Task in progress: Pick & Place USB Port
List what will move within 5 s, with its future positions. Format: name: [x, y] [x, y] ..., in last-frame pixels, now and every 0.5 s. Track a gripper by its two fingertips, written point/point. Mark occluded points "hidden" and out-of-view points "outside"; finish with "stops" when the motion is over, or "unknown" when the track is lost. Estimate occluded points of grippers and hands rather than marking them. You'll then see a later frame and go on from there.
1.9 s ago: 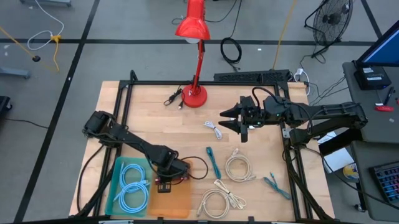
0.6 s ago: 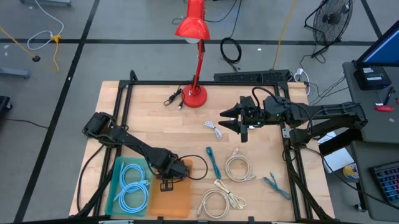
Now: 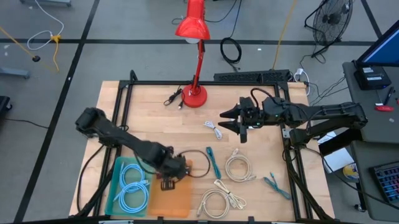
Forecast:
beige coiled cable: [239, 167] [239, 167] [239, 167] [239, 167] [239, 167] [239, 167] [238, 168] [236, 165] [226, 151] [212, 131] [209, 118]
robot's left gripper: [174, 171]/[174, 171] [182, 139]/[182, 139] [173, 136]/[174, 139] [171, 136]/[171, 139] [168, 136]/[169, 139] [169, 136]/[170, 139] [169, 137]/[169, 140] [169, 137]/[170, 140] [169, 134]/[170, 137] [185, 121]/[186, 124] [195, 123]/[195, 125]
robot's right gripper: [218, 123]/[219, 116] [218, 128]/[220, 123] [233, 117]/[238, 113] [242, 119]/[248, 115] [242, 150]/[246, 145] [244, 161]/[250, 157] [245, 163]/[250, 159] [246, 162]/[247, 162] [234, 149]/[235, 149] [214, 125]/[215, 124] [214, 112]/[215, 112]

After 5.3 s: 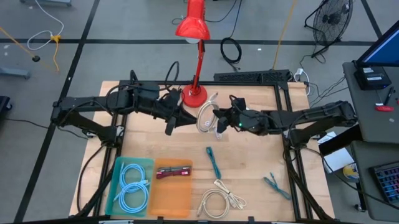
beige coiled cable: [208, 116] [204, 112] [203, 113] [203, 114] [208, 112] [205, 111] [192, 116] [163, 142] [150, 184] [158, 169] [143, 172]
robot's left gripper: [197, 118]/[196, 120] [199, 113]/[199, 121] [187, 113]/[190, 120] [197, 110]/[199, 116] [196, 111]/[200, 116] [197, 107]/[201, 111] [191, 114]/[191, 114] [161, 146]/[161, 146] [150, 196]/[151, 196] [155, 180]/[155, 180] [139, 163]/[139, 163]
robot's right gripper: [214, 110]/[214, 109] [207, 108]/[208, 108] [209, 109]/[209, 109] [209, 109]/[209, 109] [215, 106]/[216, 106] [214, 106]/[215, 106] [203, 118]/[206, 116] [218, 135]/[218, 130] [231, 139]/[230, 134] [232, 148]/[231, 142] [231, 146]/[230, 141]

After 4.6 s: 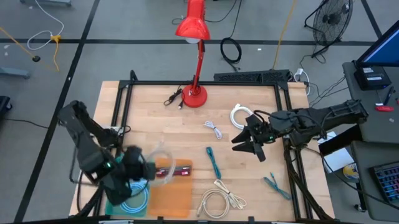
beige coiled cable: [159, 166] [139, 173] [120, 181] [111, 184] [112, 184] [117, 186] [121, 187] [127, 187] [128, 187] [129, 189] [132, 198]
robot's left gripper: [159, 170]/[159, 170] [135, 167]/[135, 167] [108, 187]/[109, 187] [108, 197]/[108, 198] [105, 194]/[106, 194] [107, 194]/[108, 195] [112, 193]/[120, 195] [125, 197]/[134, 199] [129, 188]/[130, 188] [127, 190]/[127, 190] [130, 204]/[130, 204]

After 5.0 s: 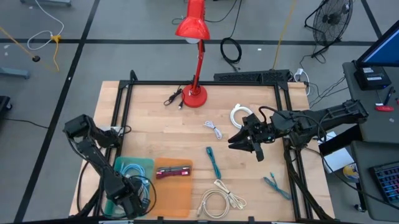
teal bundled cable: [213, 162] [213, 162] [213, 162] [213, 162] [213, 162] [213, 162] [213, 162] [213, 162] [213, 162] [212, 161] [206, 140]
robot's left gripper: [130, 204]/[130, 204] [130, 212]/[130, 212] [128, 200]/[128, 200] [142, 171]/[142, 172] [153, 150]/[153, 150] [159, 142]/[159, 142] [163, 140]/[163, 140] [163, 139]/[164, 139] [164, 140]/[164, 140] [166, 141]/[166, 142] [168, 131]/[168, 131]
robot's right gripper: [228, 146]/[227, 142] [228, 146]/[227, 142] [228, 146]/[227, 142] [228, 129]/[230, 126] [235, 116]/[238, 114] [226, 129]/[229, 127] [214, 136]/[217, 133] [217, 157]/[220, 153] [212, 166]/[216, 162] [214, 160]/[215, 159] [206, 143]/[206, 143]

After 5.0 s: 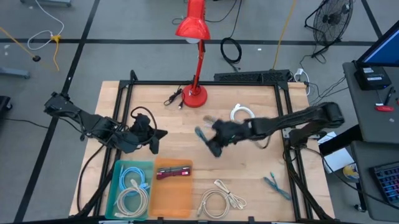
teal bundled cable: [206, 140] [206, 134] [207, 128] [208, 123] [207, 125] [205, 124] [204, 122] [203, 121] [203, 120] [203, 119] [187, 151]
robot's left gripper: [168, 131]/[168, 131] [185, 134]/[185, 134] [208, 139]/[207, 141] [206, 132]/[205, 139] [202, 126]/[202, 132] [202, 123]/[203, 129] [202, 123]/[203, 129] [202, 123]/[203, 127] [203, 123]/[203, 125] [203, 124]/[203, 124] [181, 159]/[181, 159]
robot's right gripper: [206, 143]/[206, 143] [206, 120]/[206, 120] [206, 124]/[206, 123] [207, 126]/[207, 126] [206, 126]/[206, 126] [204, 122]/[204, 122] [201, 122]/[201, 122] [201, 121]/[201, 121] [201, 121]/[201, 121] [201, 123]/[201, 120] [208, 127]/[206, 121]

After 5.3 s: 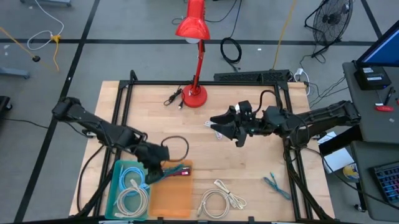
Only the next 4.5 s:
teal bundled cable: [168, 173] [170, 181] [171, 178] stops
robot's left gripper: [164, 175]/[164, 175] [165, 182]/[165, 182] [165, 178]/[165, 178] [163, 174]/[163, 179] [165, 169]/[165, 176] [174, 146]/[177, 152] [176, 148]/[179, 153] [178, 148]/[181, 153] [190, 156]/[192, 161] [202, 172]/[204, 176]
robot's right gripper: [211, 125]/[209, 119] [209, 125]/[208, 119] [209, 125]/[208, 119] [209, 125]/[208, 120] [208, 126]/[208, 121] [218, 137]/[221, 132] [252, 154]/[256, 150] [267, 169]/[270, 165] [280, 187]/[283, 183] [280, 191]/[282, 187]

